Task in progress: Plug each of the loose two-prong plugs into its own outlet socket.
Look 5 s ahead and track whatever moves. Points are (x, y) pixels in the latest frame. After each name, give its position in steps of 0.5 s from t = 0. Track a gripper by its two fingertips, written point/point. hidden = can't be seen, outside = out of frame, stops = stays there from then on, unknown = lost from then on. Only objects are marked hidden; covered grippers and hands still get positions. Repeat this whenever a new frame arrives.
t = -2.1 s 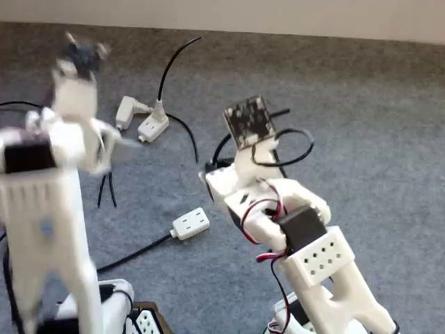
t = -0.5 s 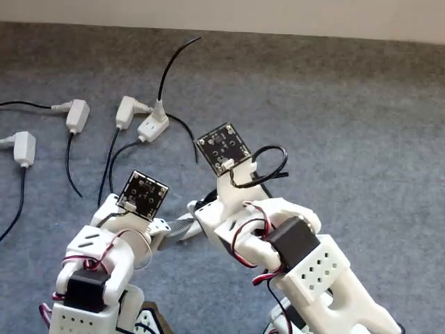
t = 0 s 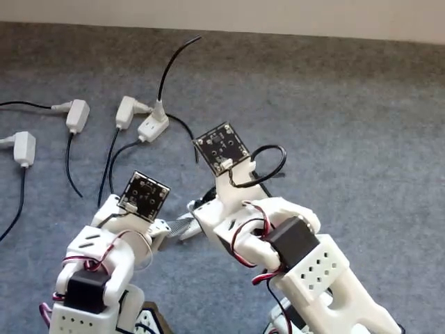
white two-prong plug with black cord: (196, 206) (196, 205) (195, 197) (188, 204) (211, 202) hidden hidden hidden hidden hidden hidden
left gripper: (194, 220)/(190, 216) (197, 223)/(193, 219) (203, 230)/(197, 225) (191, 221)/(187, 217) (178, 215)/(174, 212) (136, 159)/(131, 157) (50, 115)/(46, 118) (22, 112)/(17, 117) (22, 112)/(17, 117) (22, 113)/(17, 118) (17, 115)/(12, 120)
right gripper: (195, 213)/(199, 202) (193, 211)/(195, 198) (194, 204)/(196, 191) (189, 213)/(193, 202) (210, 210)/(216, 200) (208, 219)/(215, 209) (204, 216)/(211, 207) (204, 220)/(211, 211) (204, 220)/(211, 210) (200, 221)/(207, 211) (200, 221)/(207, 211)

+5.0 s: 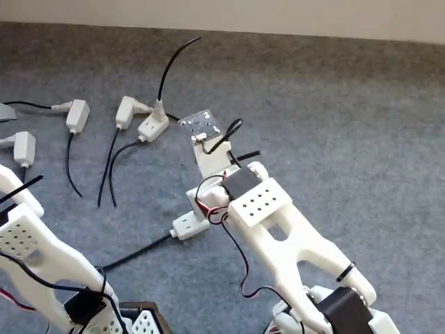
white outlet socket with black cord: (190, 224) (190, 225) (189, 226) (189, 228) (189, 228) (189, 228) (189, 228) (188, 219) (179, 181) (174, 144) (188, 151)
white two-prong plug with black cord: hidden hidden hidden hidden (199, 217) (199, 217) (200, 218) (200, 210) (189, 171) (182, 132) (195, 137)
left gripper: (17, 115)/(12, 120) (17, 115)/(12, 120) (17, 115)/(12, 120) (17, 115)/(12, 120) (35, 126)/(32, 131) (102, 163)/(96, 163) (177, 226)/(160, 210) (193, 238)/(177, 214) (183, 193)/(171, 176) (179, 158)/(166, 139) (197, 169)/(178, 144)
right gripper: (200, 221)/(207, 211) (198, 221)/(205, 212) (197, 222)/(204, 213) (195, 223)/(203, 214) (200, 222)/(218, 203) (268, 223)/(322, 202) (281, 236)/(336, 223) stops

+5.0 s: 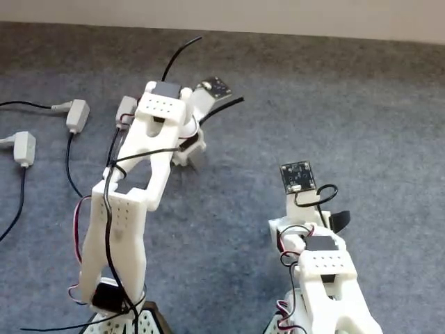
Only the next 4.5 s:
left gripper: (197, 169)/(178, 144) (197, 145)/(173, 130) (129, 83)/(120, 77) (116, 163)/(108, 160) (127, 213)/(121, 209) (134, 216)/(127, 212) stops
right gripper: (280, 237)/(335, 224) (280, 237)/(335, 224) (299, 225)/(332, 219) (300, 223)/(309, 214) (302, 225)/(310, 215) (304, 221)/(312, 211) (312, 221)/(320, 211) stops

